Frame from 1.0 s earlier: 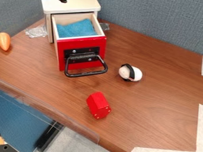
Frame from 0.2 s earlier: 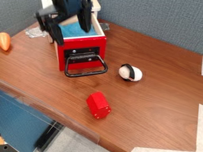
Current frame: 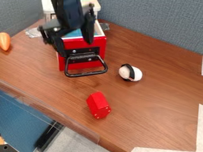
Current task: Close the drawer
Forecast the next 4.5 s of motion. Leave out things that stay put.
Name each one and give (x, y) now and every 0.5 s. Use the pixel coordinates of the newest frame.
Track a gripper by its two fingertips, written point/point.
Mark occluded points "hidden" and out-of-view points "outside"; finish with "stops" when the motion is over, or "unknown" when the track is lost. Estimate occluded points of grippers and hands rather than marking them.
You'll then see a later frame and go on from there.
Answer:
red drawer with black handle: (80, 44) (80, 44) (80, 44) (80, 43) (79, 37) (76, 34) (75, 31) (74, 30) (74, 28) (74, 27)
black robot gripper: (64, 57)/(90, 44) (73, 78)/(98, 66) (82, 93)/(106, 84) (84, 88)/(106, 80) (89, 75)/(108, 67) (87, 66)/(105, 58) (86, 61)/(103, 53) (86, 58)/(101, 50) (86, 55)/(100, 48) (86, 53)/(99, 46)

